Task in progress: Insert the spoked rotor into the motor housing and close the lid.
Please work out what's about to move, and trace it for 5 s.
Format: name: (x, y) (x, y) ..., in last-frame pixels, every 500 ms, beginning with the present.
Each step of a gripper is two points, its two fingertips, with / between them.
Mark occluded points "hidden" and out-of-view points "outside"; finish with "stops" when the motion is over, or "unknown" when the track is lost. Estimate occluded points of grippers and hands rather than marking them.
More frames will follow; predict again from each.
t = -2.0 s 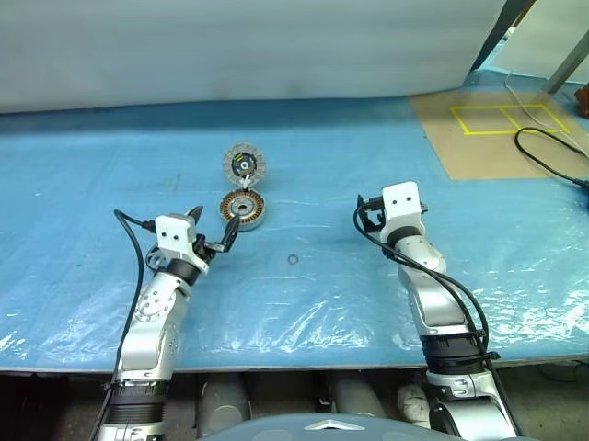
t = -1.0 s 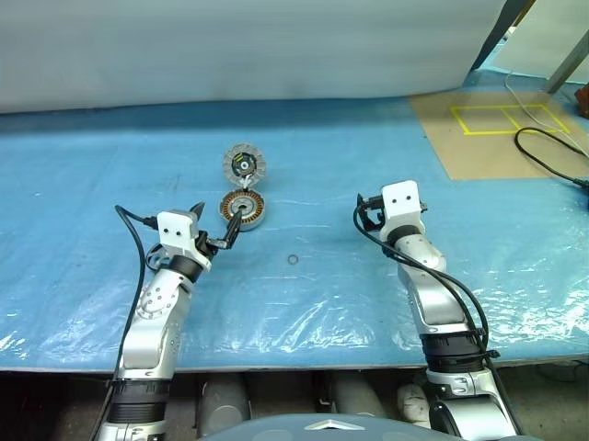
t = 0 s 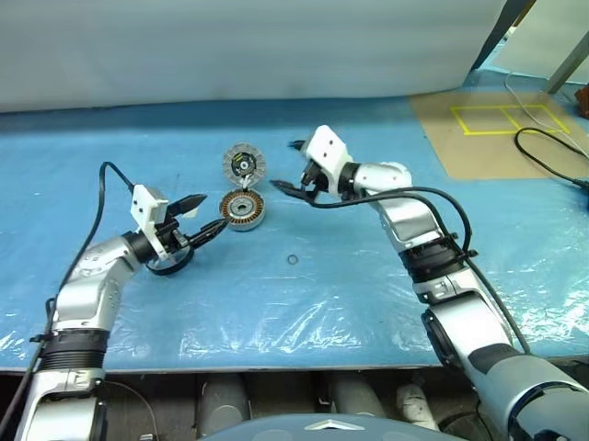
motor housing with copper coils: (242, 209) (242, 209) (242, 209) (241, 210) (240, 211) (239, 211) (239, 212) (240, 212) (243, 212) (256, 223) (276, 248)
round motor lid with circuit board: (244, 164) (244, 164) (244, 164) (243, 165) (241, 165) (240, 165) (240, 166) (241, 166) (244, 166) (253, 176) (268, 199)
left gripper: (207, 196)/(231, 218) (211, 199)/(231, 226) (207, 221)/(230, 246) (206, 229)/(230, 254) (208, 233)/(233, 258) (210, 237)/(236, 261) (211, 238)/(237, 262) (213, 239)/(239, 263) (214, 240)/(239, 263) (216, 239)/(241, 263) (224, 238)/(245, 263)
right gripper: (270, 181)/(288, 144) (248, 222)/(249, 186) (242, 228)/(239, 195) (239, 230)/(235, 197) (237, 232)/(233, 198) (234, 234)/(231, 200) (236, 234)/(232, 201) (240, 234)/(233, 202) (245, 234)/(236, 202) (259, 244)/(250, 211) (284, 267)/(273, 234)

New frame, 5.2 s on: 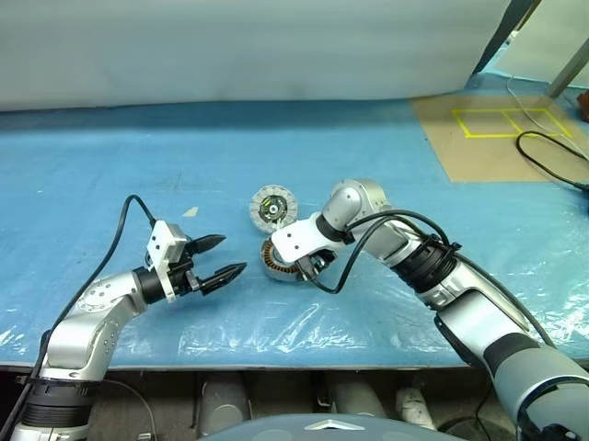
round motor lid with circuit board: (273, 209) (281, 208) (290, 211) (300, 214) stops
left gripper: (226, 237)/(247, 264) (229, 236)/(250, 263) (231, 237)/(252, 264) (227, 237)/(248, 264) (178, 219)/(201, 245) (193, 226)/(214, 254) (235, 246)/(253, 275) (250, 256)/(269, 286) (248, 262)/(270, 291) (239, 255)/(262, 283) (231, 249)/(255, 275)
right gripper: (294, 277)/(283, 243) (298, 281)/(285, 244) (297, 284)/(281, 242) (294, 259)/(281, 218) (306, 242)/(311, 211) (327, 239)/(346, 216) (346, 255)/(368, 230) (360, 284)/(380, 258) (370, 301)/(390, 276) (346, 289)/(363, 258) (322, 277)/(335, 240)

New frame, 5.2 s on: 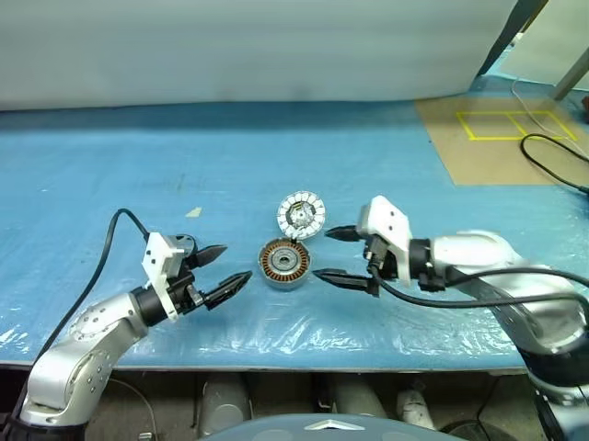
motor housing with copper coils: (283, 264) (283, 264) (283, 264) (283, 264) (283, 264) (281, 264) (270, 259) (259, 256) (259, 253) (283, 252) (291, 257)
round motor lid with circuit board: (300, 214) (300, 214) (298, 213) (297, 212) (296, 212) (291, 212) (277, 215) (261, 209) (258, 204) (277, 206) (285, 207)
left gripper: (227, 246)/(252, 272) (230, 241)/(254, 265) (228, 247)/(252, 271) (229, 260)/(252, 286) (231, 264)/(254, 292) (234, 262)/(257, 290) (224, 261)/(249, 288) (222, 266)/(247, 292) (222, 268)/(249, 293) (225, 264)/(251, 289) (227, 263)/(253, 289)
right gripper: (312, 272)/(324, 233) (293, 274)/(293, 235) (288, 276)/(281, 238) (291, 284)/(280, 244) (297, 292)/(285, 251) (294, 286)/(283, 250) (284, 281)/(277, 248) (275, 274)/(265, 243) (277, 269)/(266, 240) (302, 266)/(292, 238) (310, 272)/(300, 243)

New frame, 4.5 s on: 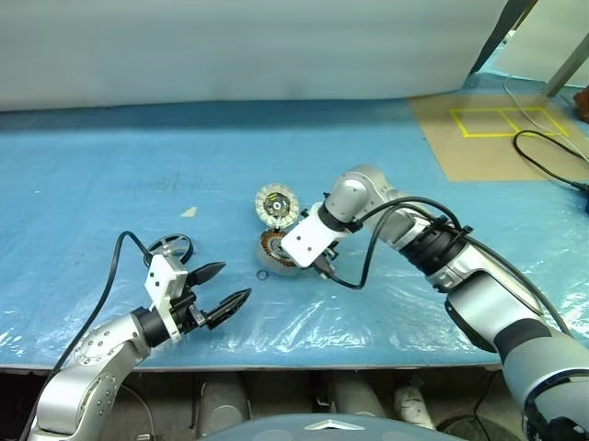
motor housing with copper coils: (283, 252) (291, 257) (306, 255) (306, 257) (308, 260) (310, 260) stops
round motor lid with circuit board: (277, 206) (285, 207) (302, 204) (300, 206) (301, 208) (304, 209) stops
small metal ring washer: (263, 274) (263, 274) (263, 274) (263, 274) (264, 274) (265, 274) (268, 274) (268, 274) (269, 276) (272, 283) (273, 283)
left gripper: (225, 264)/(251, 289) (227, 263)/(253, 289) (232, 264)/(257, 290) (235, 263)/(260, 289) (240, 263)/(264, 290) (248, 258)/(271, 287) (254, 259)/(274, 288) (269, 259)/(286, 289) (272, 265)/(281, 280) (276, 273)/(276, 277) (276, 278)/(276, 282)
right gripper: (302, 266)/(292, 238) (310, 272)/(300, 243) (325, 270)/(314, 241) (324, 274)/(310, 241) (330, 276)/(311, 241) (336, 266)/(329, 232) (347, 275)/(356, 245) (349, 273)/(361, 246) (347, 273)/(361, 248) (345, 274)/(358, 249) (340, 274)/(350, 246)

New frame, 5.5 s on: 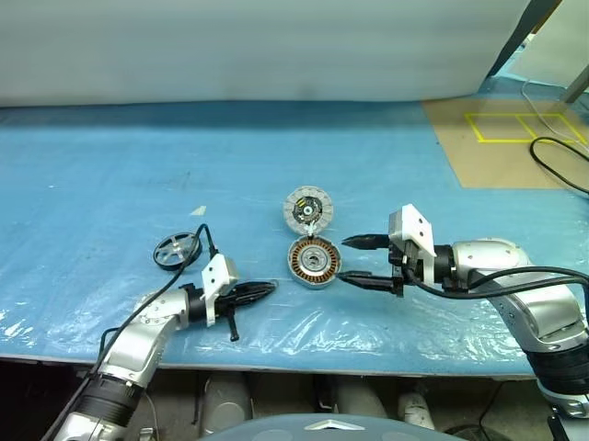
small metal ring washer: (273, 284) (272, 285) (272, 285) (272, 285) (273, 286) (274, 286) (277, 276) (290, 266) (305, 259) (313, 260) (317, 261)
left gripper: (275, 284)/(276, 288) (278, 283)/(278, 286) (277, 280)/(282, 295) (277, 274)/(284, 294) (278, 276)/(284, 293) (279, 277)/(284, 291) (281, 269)/(285, 281) (295, 259)/(297, 271) (308, 252)/(310, 265) (317, 252)/(319, 266) (320, 254)/(322, 267)
right gripper: (335, 275)/(341, 243) (338, 283)/(342, 249) (342, 288)/(347, 255) (344, 289)/(350, 257) (344, 286)/(351, 255) (344, 281)/(352, 251) (342, 276)/(350, 247) (339, 273)/(349, 245) (338, 273)/(350, 245) (343, 277)/(357, 251) (347, 278)/(361, 253)

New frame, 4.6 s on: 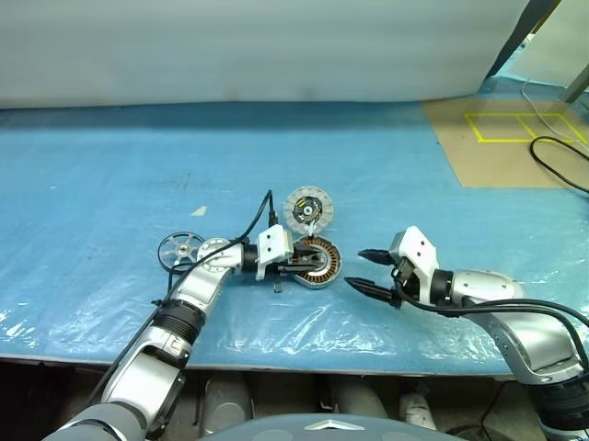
left gripper: (318, 253)/(320, 266) (321, 254)/(322, 268) (323, 257)/(324, 270) (324, 255)/(326, 269) (324, 252)/(326, 267) (322, 251)/(325, 266) (320, 245)/(322, 264) (317, 239)/(320, 263) (305, 234)/(311, 259) (296, 239)/(305, 264) (287, 245)/(298, 268)
right gripper: (344, 278)/(358, 253) (347, 278)/(360, 253) (346, 279)/(359, 253) (345, 280)/(359, 254) (345, 281)/(358, 255) (345, 282)/(358, 256) (343, 277)/(356, 252) (341, 273)/(354, 248) (327, 257)/(341, 234) (317, 256)/(324, 242) (306, 256)/(308, 249)

